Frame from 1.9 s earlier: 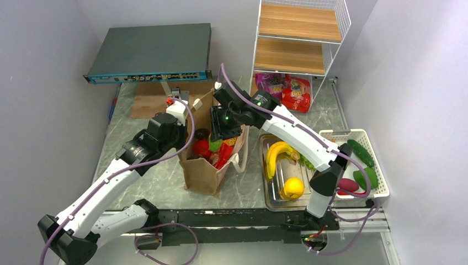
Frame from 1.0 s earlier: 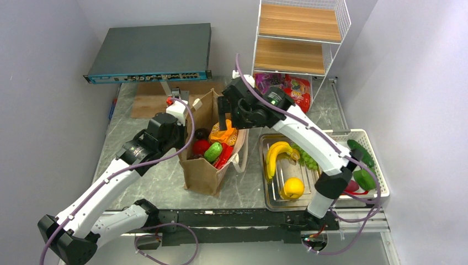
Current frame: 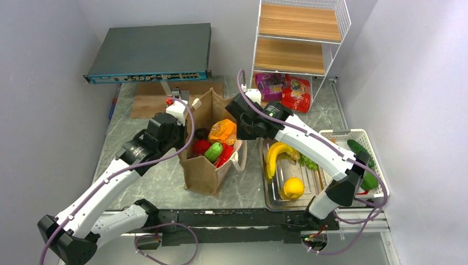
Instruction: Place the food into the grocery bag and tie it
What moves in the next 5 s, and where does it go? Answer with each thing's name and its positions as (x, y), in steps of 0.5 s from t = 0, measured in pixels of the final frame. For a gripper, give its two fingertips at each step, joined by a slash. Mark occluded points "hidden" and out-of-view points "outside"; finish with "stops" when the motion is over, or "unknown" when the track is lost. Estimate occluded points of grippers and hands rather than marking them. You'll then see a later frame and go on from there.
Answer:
robot's right gripper: (243, 135)/(243, 135) (238, 121)/(260, 122) (311, 118)/(330, 130) (332, 132)/(349, 146) (338, 144)/(352, 161) (351, 141)/(360, 162) (365, 152)/(370, 173) (361, 148)/(364, 168) (360, 147)/(361, 168) (358, 148)/(358, 166) (361, 152)/(360, 168)

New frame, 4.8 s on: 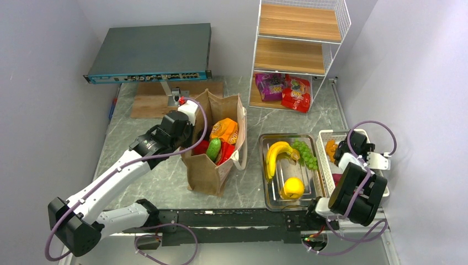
dark green cucumber: hidden hidden hidden hidden hidden (359, 134) (352, 119) (334, 109) (314, 103) (288, 102) (256, 105)
robot's right gripper: (360, 152)/(359, 168) (363, 150)/(361, 166) (365, 149)/(365, 154) (366, 145)/(365, 148) (370, 141)/(370, 145) (367, 139)/(368, 142) (358, 121)/(359, 124) (337, 110)/(339, 113) (320, 105)/(321, 107) (300, 98)/(301, 100) (260, 96)/(262, 97)

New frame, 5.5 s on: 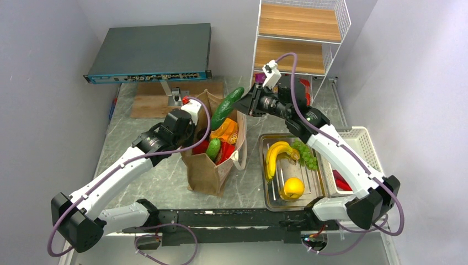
dark green cucumber: (227, 108) (218, 119) (210, 135) (204, 137) stops
robot's right gripper: (233, 105)/(235, 105) (222, 115)/(224, 115) (215, 130)/(218, 130) (208, 132)/(228, 131) (209, 106)/(217, 112) (213, 86)/(211, 97) (216, 81)/(209, 91) (215, 84)/(207, 93) (221, 88)/(225, 99) (265, 106)/(276, 120) (253, 136)/(265, 149)

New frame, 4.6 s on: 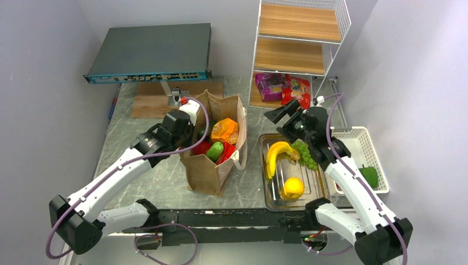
brown grocery bag with white handles: (215, 143) (215, 143) (214, 143) (215, 143) (215, 142) (218, 141) (222, 141) stops
light green gourd: (215, 152) (215, 152) (214, 152) (215, 152) (215, 152) (217, 151) (222, 150) stops
dark green cucumber: (203, 137) (203, 137) (203, 137) (204, 136) (205, 134) stops
robot's left gripper: (192, 135)/(192, 135) (192, 135)/(192, 135) (191, 135)/(191, 135) (191, 135)/(191, 135) (190, 135)/(190, 135) (170, 128)/(188, 131) (160, 134)/(176, 132) (164, 145)/(180, 140) (178, 149)/(190, 145) (187, 151)/(196, 147) (193, 150)/(198, 148)
robot's right gripper: (265, 113)/(277, 127) (251, 138)/(262, 150) (238, 154)/(247, 160) (245, 159)/(246, 159) (264, 129)/(264, 129) (274, 116)/(275, 116) (289, 110)/(289, 111) (290, 111)/(291, 111) (287, 113)/(287, 114) stops

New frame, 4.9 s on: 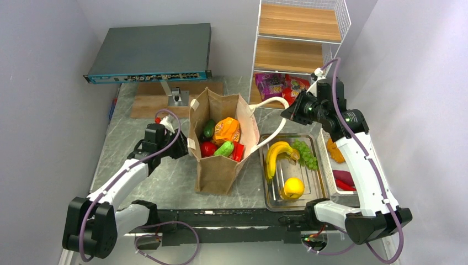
brown grocery bag with white handles: (222, 140) (221, 140) (221, 139) (217, 140) (215, 141) (215, 142) stops
robot's left gripper: (193, 150)/(197, 148) (190, 147)/(191, 146) (172, 123)/(173, 122) (174, 106)/(175, 106) (185, 108)/(187, 108) (193, 108)/(194, 108) (200, 111)/(201, 111) (200, 113)/(202, 114) (206, 121)/(207, 122) (209, 127)/(211, 127) (206, 127)/(214, 132)
robot's right gripper: (283, 114)/(284, 114) (280, 112)/(281, 112) (259, 109)/(259, 109) (230, 119)/(231, 119) (222, 119)/(222, 119) (217, 124)/(217, 124) (210, 124)/(211, 124) (204, 120)/(204, 119) (203, 120)/(203, 119) (207, 114)/(207, 113) (207, 109)/(207, 108)

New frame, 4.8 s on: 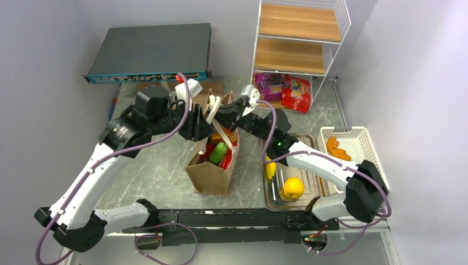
robot's left gripper: (209, 127)/(215, 132) (193, 124)/(207, 132) (172, 117)/(186, 121) (191, 105)/(204, 113) (198, 100)/(211, 114) (205, 99)/(213, 112) (211, 102)/(216, 112) (214, 102)/(218, 110) (214, 106)/(214, 106) (203, 102)/(203, 102) (199, 103)/(199, 103)
robot's right gripper: (207, 110)/(207, 109) (206, 108)/(207, 107) (206, 108)/(206, 108) (205, 114)/(205, 113) (203, 118)/(203, 118) (207, 119)/(207, 118) (209, 120)/(209, 119) (209, 120)/(209, 119) (209, 120)/(209, 117) (214, 124)/(215, 109) (217, 124)/(221, 111)

